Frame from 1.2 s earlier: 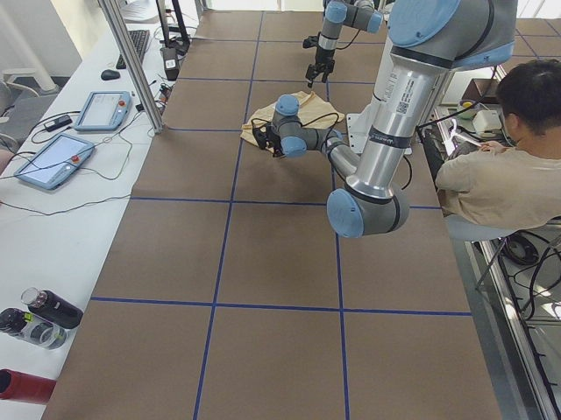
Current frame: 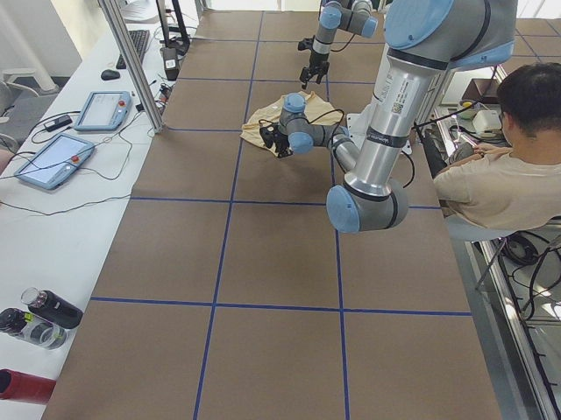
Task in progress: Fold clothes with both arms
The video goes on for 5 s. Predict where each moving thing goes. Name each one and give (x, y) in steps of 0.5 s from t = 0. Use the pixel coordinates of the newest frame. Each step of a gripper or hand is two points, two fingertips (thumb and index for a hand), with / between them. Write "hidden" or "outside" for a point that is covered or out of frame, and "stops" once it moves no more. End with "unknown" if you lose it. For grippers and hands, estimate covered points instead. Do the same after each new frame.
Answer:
pale yellow shirt: (294, 122) (290, 123) (287, 124) (284, 125) (278, 129) (272, 133) (266, 136) stops
robot's left gripper: (280, 157)/(277, 151) (279, 157)/(277, 152) (278, 154)/(278, 154) (262, 153)/(262, 153) (223, 145)/(223, 145) (212, 141)/(212, 132) (227, 150)/(228, 138) (236, 161)/(237, 149) (237, 166)/(239, 154) stops
robot's right gripper: (304, 89)/(318, 84) (304, 90)/(317, 85) (304, 90)/(317, 85) (301, 88)/(314, 84) (295, 87)/(308, 82) (291, 93)/(304, 88) (303, 105)/(308, 95) (310, 117)/(306, 108) (308, 124)/(305, 119) (311, 125)/(307, 120) (313, 126)/(308, 119)

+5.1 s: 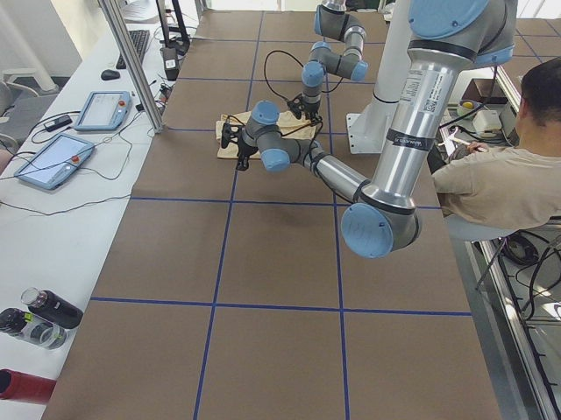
person's left hand: (479, 153)/(473, 151) outside outside outside outside outside (486, 147)/(480, 142) (485, 148)/(480, 144) (506, 143)/(509, 131) (533, 137)/(545, 114) (543, 133)/(559, 106)
robot's left gripper: (238, 168)/(239, 156) (238, 167)/(240, 154) (239, 166)/(240, 153) (239, 166)/(239, 153) (239, 166)/(240, 154) (239, 166)/(240, 154) (239, 164)/(239, 152) (239, 163)/(239, 151) (239, 163)/(240, 150) (239, 162)/(239, 149) (255, 151)/(252, 138)
robot's right gripper: (314, 125)/(308, 119) (312, 120)/(311, 119) (315, 107)/(315, 107) (316, 114)/(314, 110) (310, 116)/(311, 106) (303, 114)/(313, 109) (300, 114)/(310, 112) (298, 114)/(309, 112) (299, 116)/(308, 114) (303, 116)/(304, 116) (304, 112)/(305, 112)

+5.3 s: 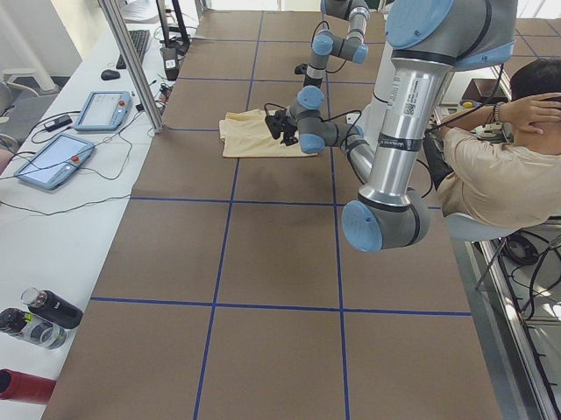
person's left hand: (543, 132)/(559, 105) (544, 131)/(559, 106) (545, 131)/(559, 107) (546, 130)/(559, 106) (547, 129)/(559, 106) (549, 128)/(559, 105) (548, 128)/(559, 106) (546, 128)/(559, 107) (534, 123)/(543, 106) (522, 117)/(527, 105) (517, 115)/(521, 105)
robot's left gripper: (281, 142)/(276, 131) (306, 146)/(297, 137) (318, 155)/(309, 146) (320, 156)/(312, 149) (314, 150)/(314, 149) (321, 138)/(321, 138) (330, 122)/(329, 122) (293, 119)/(292, 119) (260, 128)/(260, 127) (241, 140)/(240, 139) (214, 155)/(209, 145)
robot's right gripper: (305, 112)/(306, 112) (306, 112)/(307, 112) (306, 112)/(307, 112) (306, 112)/(307, 112) (307, 113)/(307, 113) (313, 108)/(313, 108) (316, 99)/(317, 99) (280, 96)/(281, 96) (258, 106)/(259, 106) (246, 110)/(247, 110) (213, 99)/(227, 98)

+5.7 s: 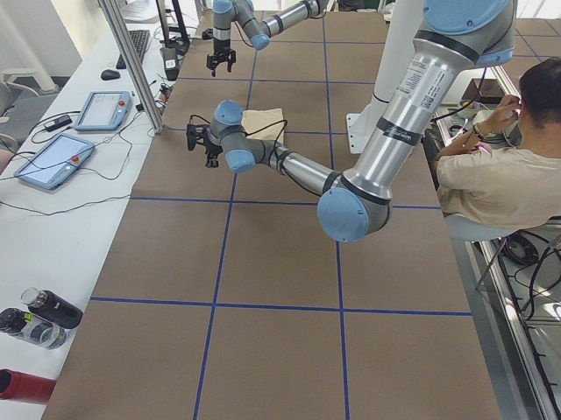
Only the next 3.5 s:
robot's left gripper: (209, 163)/(208, 152) (198, 204)/(204, 193) (189, 260)/(200, 245) (190, 276)/(208, 251) (206, 280)/(224, 253) (209, 282)/(225, 254) (208, 280)/(225, 252) (206, 277)/(224, 250)
robot's right gripper: (214, 80)/(229, 76) (224, 47)/(233, 40) (245, 22)/(249, 15) (259, 16)/(260, 9) (270, 12)/(271, 6) (276, 9)/(277, 3) stops

